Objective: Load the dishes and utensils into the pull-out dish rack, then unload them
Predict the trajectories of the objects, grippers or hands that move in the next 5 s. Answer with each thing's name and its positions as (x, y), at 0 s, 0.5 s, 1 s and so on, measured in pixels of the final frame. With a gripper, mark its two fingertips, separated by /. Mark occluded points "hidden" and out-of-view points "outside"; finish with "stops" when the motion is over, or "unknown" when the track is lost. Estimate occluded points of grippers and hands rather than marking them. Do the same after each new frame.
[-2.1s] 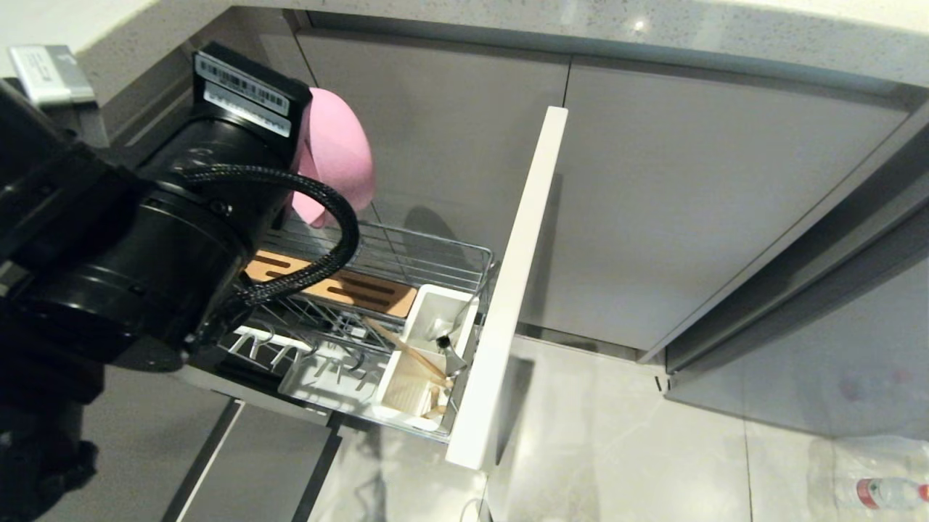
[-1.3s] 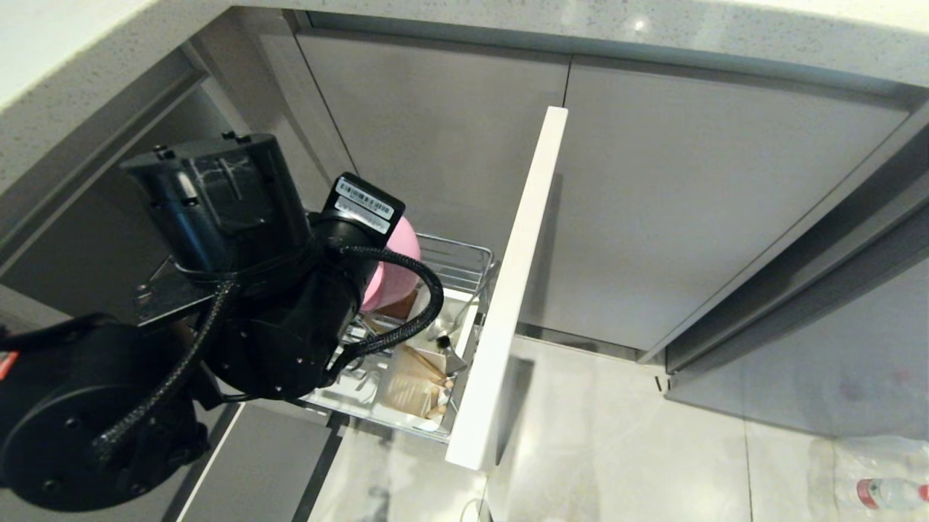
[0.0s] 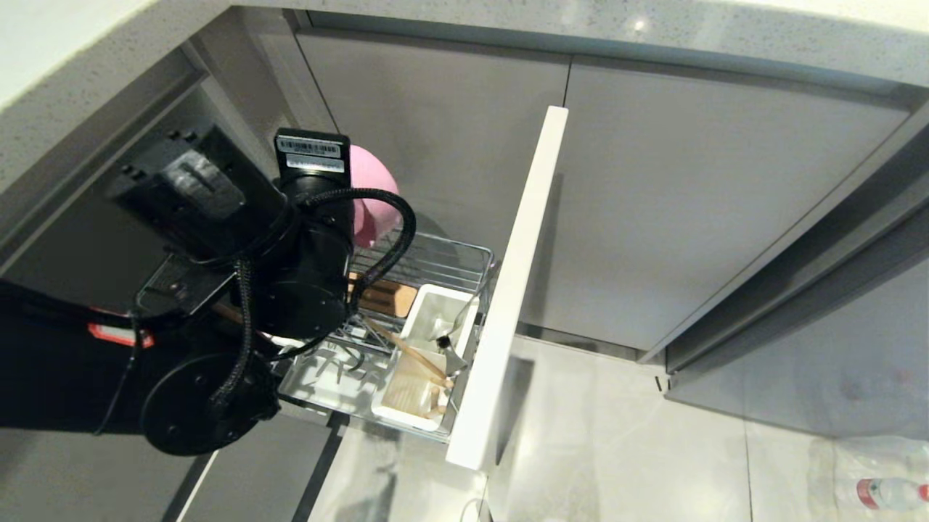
pink bowl: (354, 196) (358, 205) (364, 216) (370, 226) (369, 230) (368, 235) stops
robot's left gripper: (329, 141)/(329, 139) (337, 155)/(336, 152) (348, 172)/(348, 170) (354, 181)/(353, 179) (355, 183)/(355, 181) (361, 193)/(360, 183) (362, 207)/(353, 156) (351, 209)/(342, 145) (317, 142)/(317, 140) outside outside

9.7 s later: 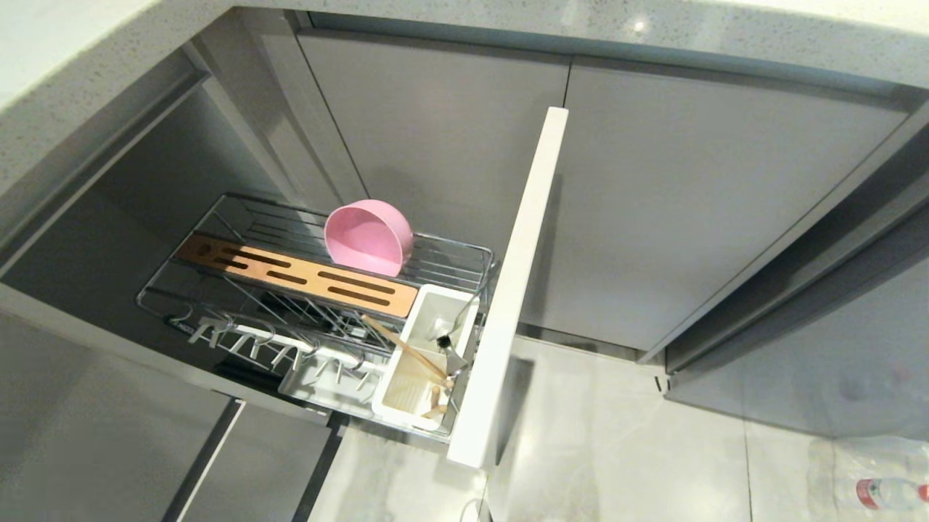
wooden chopsticks: hidden hidden hidden hidden hidden (134, 222) (172, 385) (243, 402) (288, 399) (323, 386) (359, 384)
robot's left gripper: outside outside outside outside outside outside (104, 411)/(109, 400) (245, 428)/(253, 420) (294, 401)/(302, 394) (321, 393)/(328, 387) (359, 389)/(366, 384)

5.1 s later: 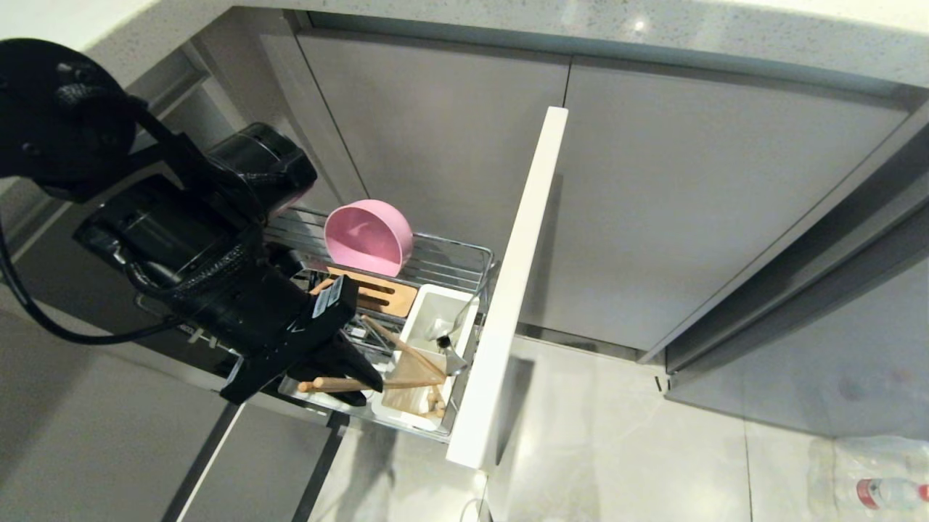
wooden chopsticks: (369, 384) (385, 388) (396, 391) (400, 393) stops
robot's left gripper: (366, 389)/(373, 384) (390, 391)/(397, 387) (398, 397)/(404, 393) (399, 397)/(406, 393) (374, 408)/(427, 376) (339, 388)/(417, 342) (295, 338)/(354, 303) (148, 224)/(150, 223) outside outside outside

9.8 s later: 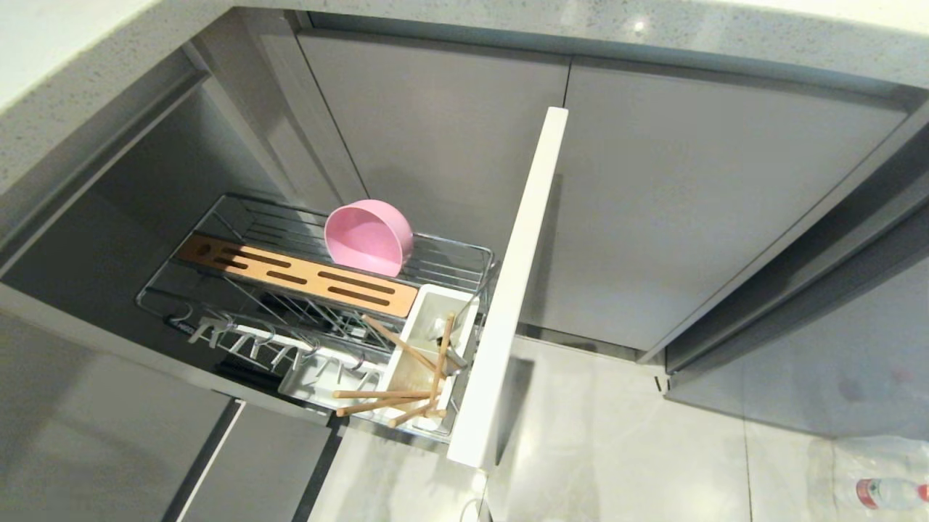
metal fork: hidden hidden hidden hidden hidden (25, 80) (103, 96) (167, 246) (238, 289) (297, 312) (351, 328)
robot's left gripper: outside outside outside outside outside outside (19, 129)/(19, 127) (173, 250)/(173, 249) (292, 282)/(293, 281) (336, 305)/(337, 304) (388, 326)/(389, 326)

